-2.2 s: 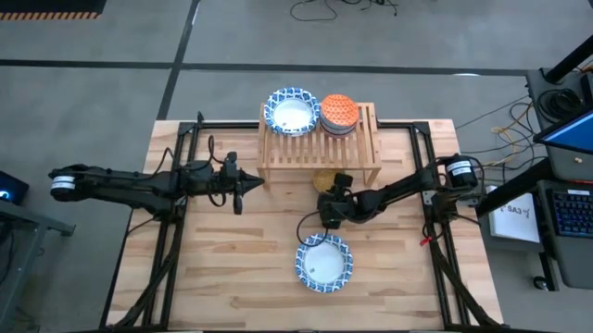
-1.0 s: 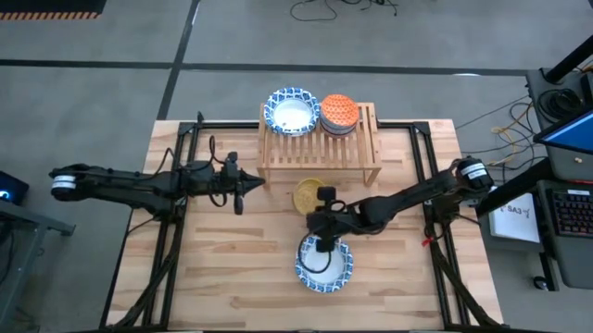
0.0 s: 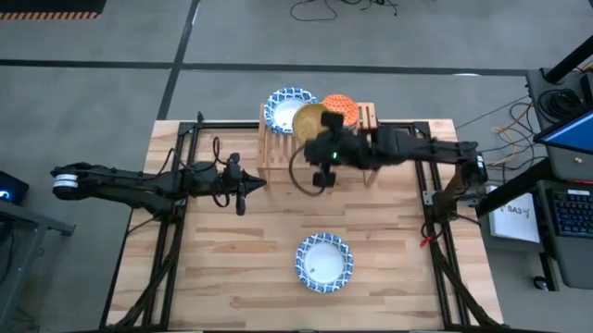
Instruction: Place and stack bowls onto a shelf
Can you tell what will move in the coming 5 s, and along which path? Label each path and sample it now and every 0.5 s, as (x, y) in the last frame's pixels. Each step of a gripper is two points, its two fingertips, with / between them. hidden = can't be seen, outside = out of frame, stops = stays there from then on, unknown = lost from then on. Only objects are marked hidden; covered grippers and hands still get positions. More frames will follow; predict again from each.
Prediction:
yellow patterned bowl: (312, 124) (322, 117) (331, 111) (339, 106) stops
robot's left gripper: (267, 182)/(267, 182) (267, 182)/(267, 182) (267, 182)/(267, 182) (267, 182)/(267, 182) (267, 182)/(267, 182) (267, 182)/(267, 182) (282, 221)/(282, 221) (301, 241)/(301, 241) (303, 245)/(303, 247) (303, 235)/(306, 247) (307, 242)/(309, 251)
robot's right gripper: (308, 147)/(308, 147) (331, 115)/(331, 115) (336, 114)/(336, 114) (335, 117)/(337, 112) (342, 124)/(344, 116) (348, 172)/(347, 164) (348, 205)/(346, 198) (354, 220)/(352, 214) stops

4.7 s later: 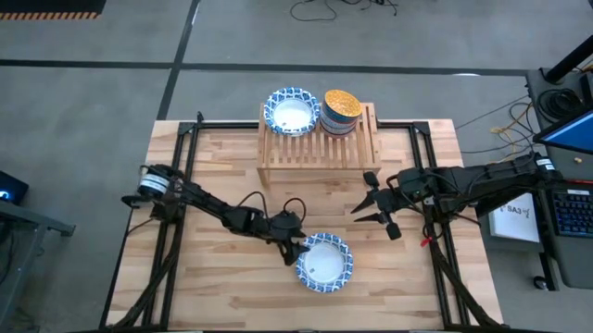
blue and white paper bowl: (324, 263) (321, 267) (313, 251) (288, 160) (271, 96) (276, 97) (280, 100) (284, 102) (284, 103) (288, 106) (292, 110)
robot's left gripper: (307, 238)/(310, 250) (307, 249)/(308, 251) (308, 243)/(308, 243) (263, 144)/(263, 144) (246, 88)/(246, 88) (258, 86)/(259, 86) (259, 84)/(264, 86) (257, 100)/(263, 107) (259, 96)/(259, 96) (268, 97)/(268, 97) (266, 104)/(266, 104)

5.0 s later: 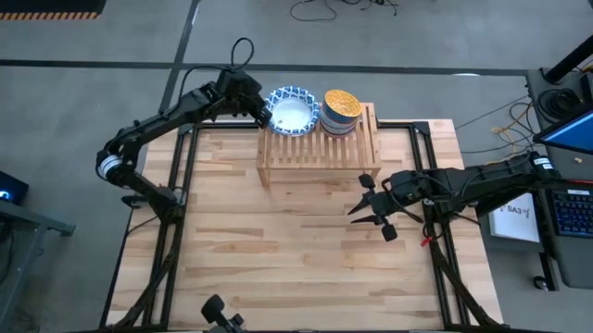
robot's left gripper: (266, 104)/(266, 104) (280, 139)/(280, 139) (260, 213)/(260, 213) (242, 207)/(242, 207) (233, 204)/(233, 204) (232, 205)/(232, 205) (233, 203)/(233, 203) (233, 202)/(233, 202) (234, 197)/(234, 197) stops
robot's right gripper: (350, 222)/(348, 216) (349, 222)/(347, 216) (344, 210)/(343, 207) (353, 209)/(352, 206) (369, 206)/(368, 202) (382, 200)/(381, 197) (391, 197)/(391, 194) (383, 203)/(382, 200) (378, 203)/(378, 200) (375, 194)/(375, 191) (375, 194)/(375, 191)

